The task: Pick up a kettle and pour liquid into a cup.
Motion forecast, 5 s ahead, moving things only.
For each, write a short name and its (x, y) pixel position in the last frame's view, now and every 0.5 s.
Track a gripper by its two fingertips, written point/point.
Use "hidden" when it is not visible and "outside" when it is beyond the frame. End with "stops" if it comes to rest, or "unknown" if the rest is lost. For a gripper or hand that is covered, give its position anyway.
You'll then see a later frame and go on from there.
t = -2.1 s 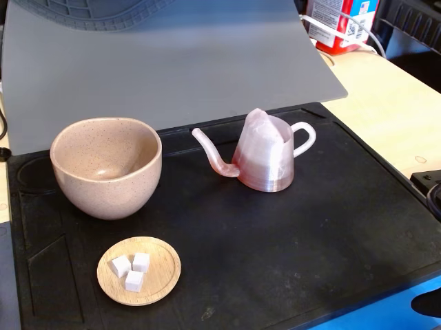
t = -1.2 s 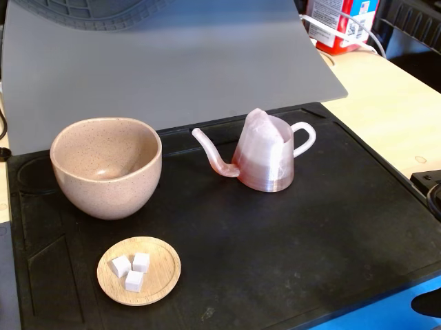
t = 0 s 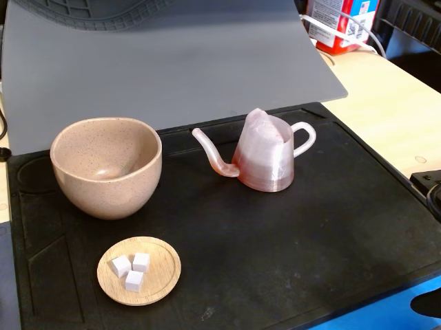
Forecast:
pink translucent kettle: (260, 151) (260, 151) (260, 151) (260, 151) (260, 151) (260, 151) (260, 151) (260, 151) (261, 151) (266, 150) (261, 132)
gripper: outside (409, 210)/(408, 210) (388, 144)/(388, 144) (360, 129)/(341, 134) (316, 119)/(292, 131) (308, 121)/(285, 134) (305, 130)/(283, 143) (305, 127)/(283, 139) (303, 121)/(281, 133) (314, 119)/(300, 126) (316, 119)/(313, 121)

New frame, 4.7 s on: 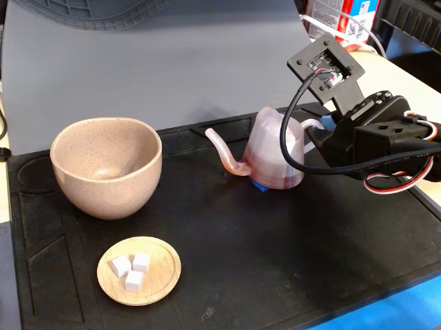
pink translucent kettle: (270, 149) (252, 118) (233, 85) (218, 70) (211, 71) (208, 78) (205, 84) (203, 84) (203, 80) (206, 78) (220, 85)
gripper: (314, 119)/(307, 123) (312, 111)/(309, 113) (297, 75)/(294, 77) (275, 50)/(272, 52) (264, 39)/(261, 41) (249, 29)/(247, 32) (233, 23)/(232, 26) (207, 9)/(206, 13) (232, 30)/(231, 33) (256, 46)/(254, 47) (277, 72)/(274, 73)

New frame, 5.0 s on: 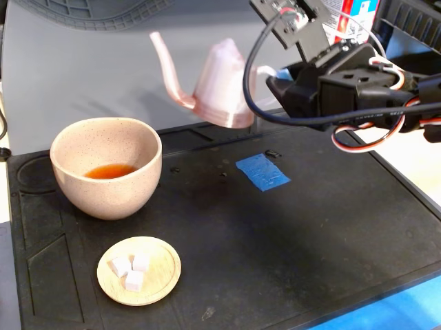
pink translucent kettle: (220, 85) (235, 104) (249, 123) (260, 139) (264, 145) (265, 146) stops
gripper: (277, 72)/(274, 73) (291, 82)/(289, 84) (296, 90)/(294, 92) (304, 102)/(302, 104) (309, 112)/(307, 114) (307, 112)/(301, 119) (305, 113)/(285, 134) (302, 126)/(283, 148) (334, 121)/(312, 143) (356, 75)/(355, 75) outside

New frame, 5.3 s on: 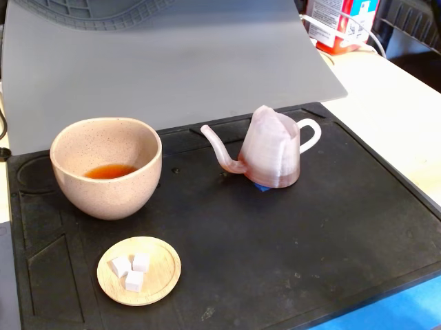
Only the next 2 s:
gripper: outside (410, 165)/(410, 165) outside outside outside

